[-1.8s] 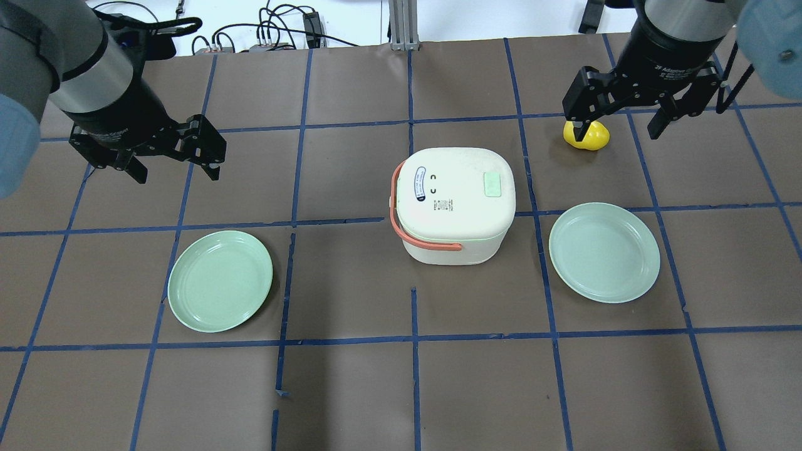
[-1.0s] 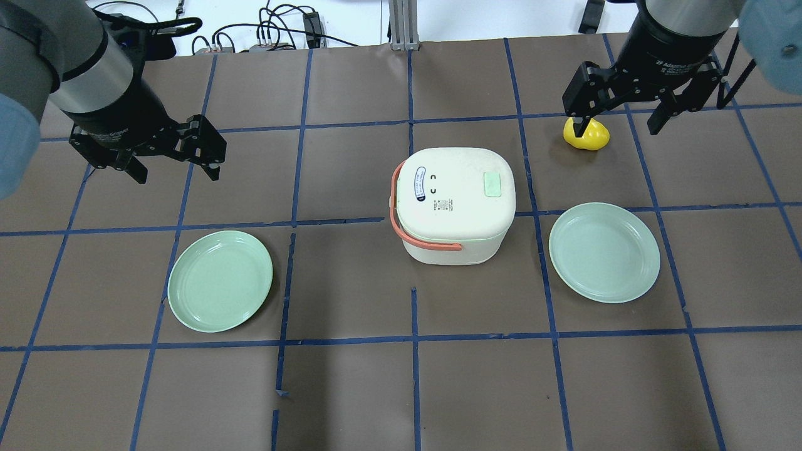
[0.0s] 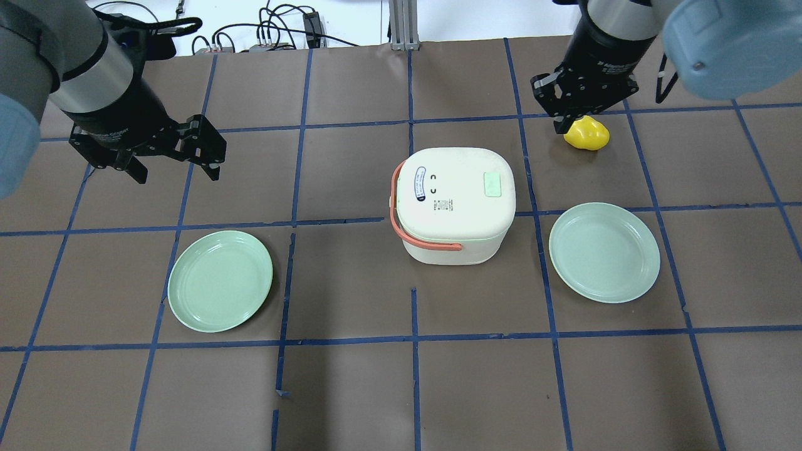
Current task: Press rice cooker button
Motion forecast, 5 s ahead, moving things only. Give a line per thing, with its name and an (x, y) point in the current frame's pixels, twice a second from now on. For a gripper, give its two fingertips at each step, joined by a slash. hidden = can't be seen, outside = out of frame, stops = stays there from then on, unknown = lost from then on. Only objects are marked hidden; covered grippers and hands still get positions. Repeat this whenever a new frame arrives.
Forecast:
robot's right gripper: (556, 128)/(568, 127) (516, 144)/(516, 144) (502, 148)/(502, 148) (496, 154)/(497, 154) (494, 157)/(494, 157) (495, 163)/(496, 163) stops

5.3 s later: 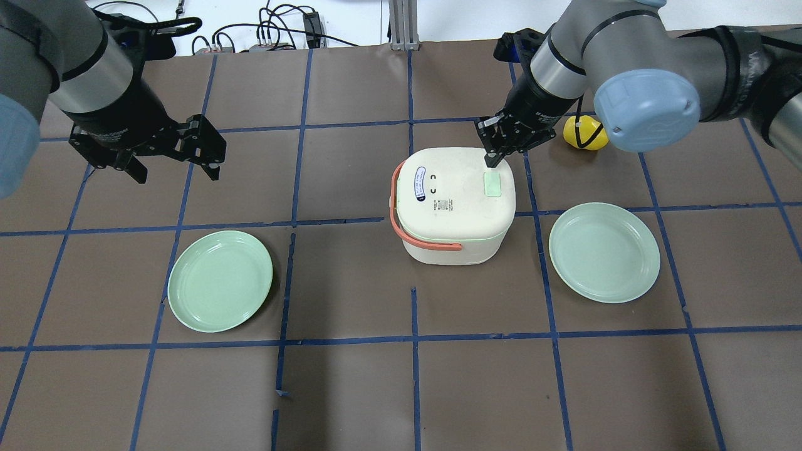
white rice cooker lid: (455, 194) (455, 194) (455, 194) (455, 194) (455, 194) (455, 191) (456, 183) (433, 172) (409, 161) stops
robot's right gripper: (490, 162)/(491, 162) (492, 166)/(492, 166) (491, 172)/(491, 172) (490, 174)/(491, 174) (490, 175)/(490, 175) (490, 174)/(490, 174) (494, 159)/(498, 159) (513, 123)/(547, 121) (541, 98)/(605, 93) (563, 100)/(628, 95) (566, 104)/(632, 98)

